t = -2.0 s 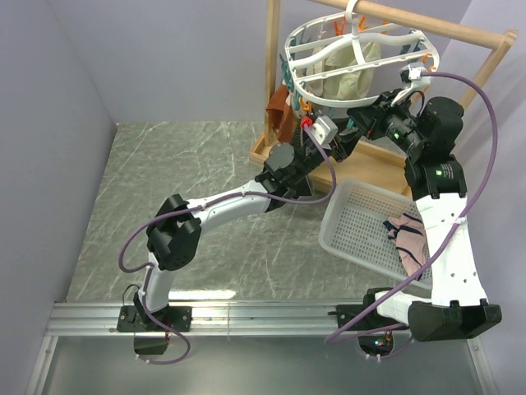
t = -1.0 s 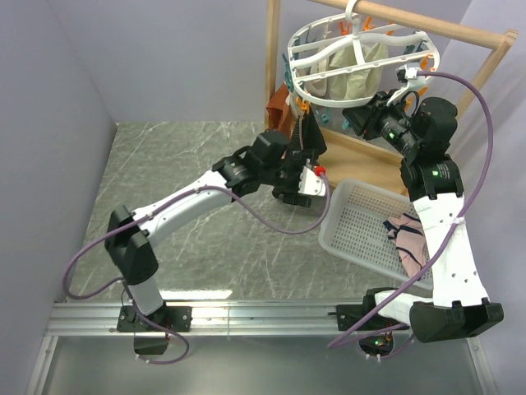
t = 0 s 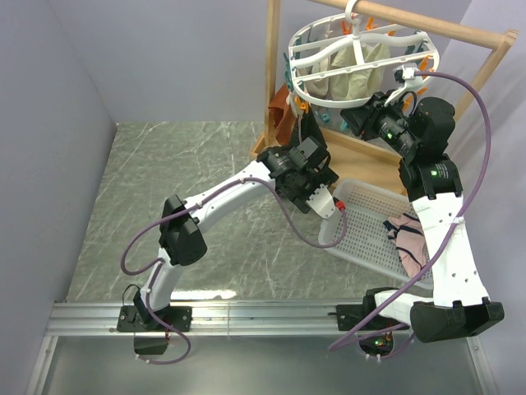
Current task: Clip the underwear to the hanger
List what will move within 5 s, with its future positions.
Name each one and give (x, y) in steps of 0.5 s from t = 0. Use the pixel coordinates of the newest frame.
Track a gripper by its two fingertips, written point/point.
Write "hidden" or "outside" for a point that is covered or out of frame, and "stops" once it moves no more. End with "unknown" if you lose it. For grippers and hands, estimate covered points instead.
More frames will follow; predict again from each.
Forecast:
robot's left gripper: (318, 171)/(300, 191) (306, 181)/(297, 189) (311, 174)/(295, 189) (304, 178)/(304, 178) (305, 163)/(305, 163) (312, 151)/(312, 151) (318, 135)/(318, 135) (324, 132)/(324, 132) stops

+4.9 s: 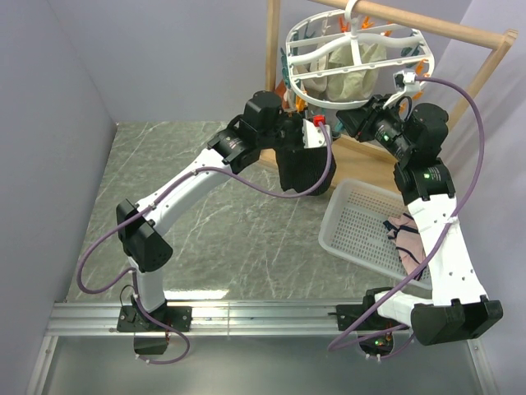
black striped underwear: (306, 157) (307, 158) (305, 157) (303, 153) (308, 156) (308, 156) (309, 155) (310, 154) (309, 152) (316, 150) (323, 159)
robot's left gripper: (324, 131)/(324, 131) (325, 131)/(325, 131) (326, 129)/(326, 129) (324, 124)/(324, 124) (327, 126)/(327, 126) (329, 125)/(329, 125) (330, 122)/(330, 122) (330, 122)/(330, 122) (326, 124)/(326, 124) (311, 120)/(316, 145) (269, 132)/(283, 162)
robot's right gripper: (339, 112)/(342, 112) (338, 112)/(342, 112) (339, 112)/(342, 112) (338, 112)/(342, 111) (338, 112)/(342, 112) (338, 112)/(342, 111) (336, 113)/(342, 112) (332, 114)/(343, 113) (327, 115)/(347, 112) (326, 131)/(347, 125) (330, 169)/(353, 158)

